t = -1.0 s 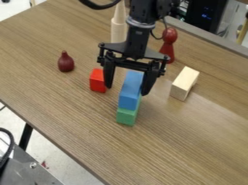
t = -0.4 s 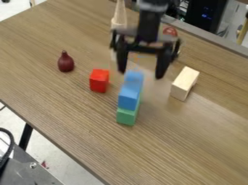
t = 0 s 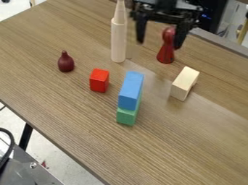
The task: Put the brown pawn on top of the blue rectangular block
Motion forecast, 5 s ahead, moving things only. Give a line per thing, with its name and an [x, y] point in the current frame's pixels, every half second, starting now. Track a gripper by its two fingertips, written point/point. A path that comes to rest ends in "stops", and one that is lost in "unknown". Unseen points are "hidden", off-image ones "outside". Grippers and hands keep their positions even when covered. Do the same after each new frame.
reddish-brown pawn: [167, 46] [167, 46] [167, 46] [167, 46] [168, 46] [161, 41] [156, 36] [150, 46] [143, 55] [141, 60] [137, 63]
black robot gripper: [140, 43]/[177, 49] [145, 38]/[178, 44] [149, 33]/[179, 39] [155, 39]/[179, 44] [158, 44]/[178, 47] [151, 39]/[173, 42] [143, 35]/[169, 37] [137, 45]/[164, 48] [130, 54]/[158, 57] [128, 60]/[156, 63] [124, 63]/[152, 66]

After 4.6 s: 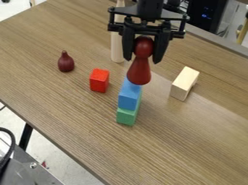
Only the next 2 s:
reddish-brown pawn: [141, 61] [136, 64] [132, 66] [130, 67] [130, 68]
black robot gripper: [128, 61]/[156, 64] [123, 64]/[151, 66] [119, 66]/[146, 68] [111, 62]/[144, 63] [101, 53]/[144, 54]

